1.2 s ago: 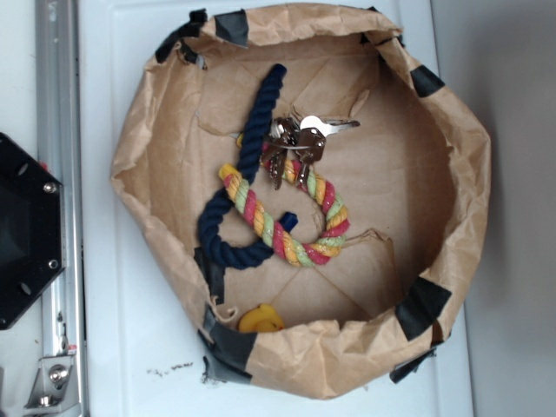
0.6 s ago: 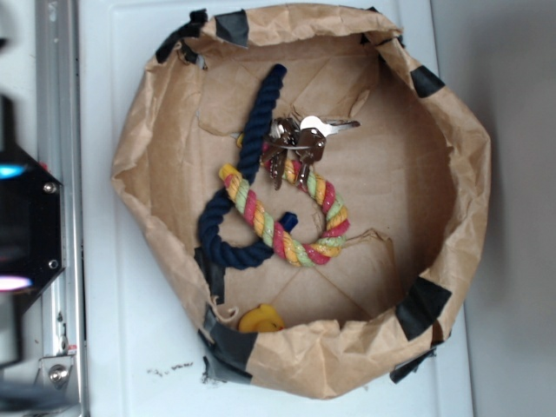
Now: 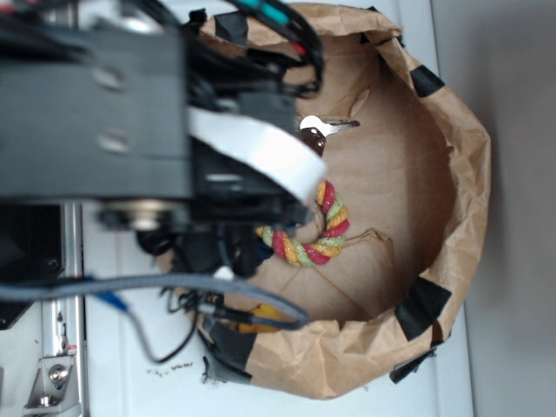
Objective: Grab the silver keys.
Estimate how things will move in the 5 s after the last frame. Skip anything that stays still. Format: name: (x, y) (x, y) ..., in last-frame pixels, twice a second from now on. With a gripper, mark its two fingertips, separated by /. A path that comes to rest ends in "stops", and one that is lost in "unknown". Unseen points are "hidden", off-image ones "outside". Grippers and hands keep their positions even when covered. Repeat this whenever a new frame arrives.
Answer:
silver keys on a ring: (299, 144) (299, 144) (299, 144) hidden hidden hidden hidden hidden hidden (308, 193) (345, 255)
robot's right gripper: (241, 141)/(218, 247) (282, 132)/(252, 227) (283, 132)/(253, 227) (312, 138)/(292, 228) (304, 118)/(292, 201) (296, 95)/(285, 176) (292, 96)/(285, 164) (288, 118)/(285, 145) (287, 125)/(285, 146) (307, 141)/(306, 165) (343, 187)/(342, 215)

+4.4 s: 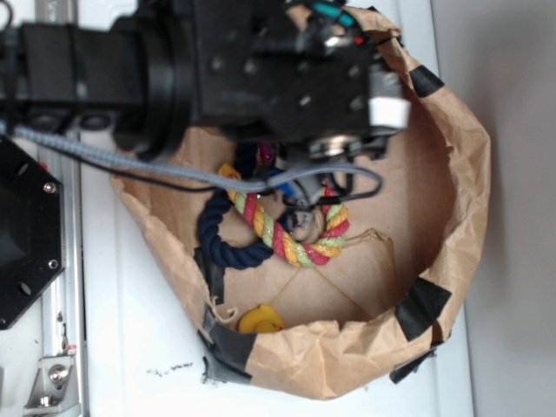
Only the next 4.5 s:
silver keys on a ring: (301, 181) (338, 243) (350, 280) (324, 280) (299, 280) (291, 276) (297, 275) (305, 277) (310, 277) (314, 278)
robot's right gripper: (302, 136)/(301, 158) (341, 185)/(340, 213) (338, 191)/(337, 220) (330, 192)/(330, 220) (310, 178)/(309, 208) (295, 163)/(293, 196) (296, 158)/(296, 190) (305, 165)/(305, 197) stops

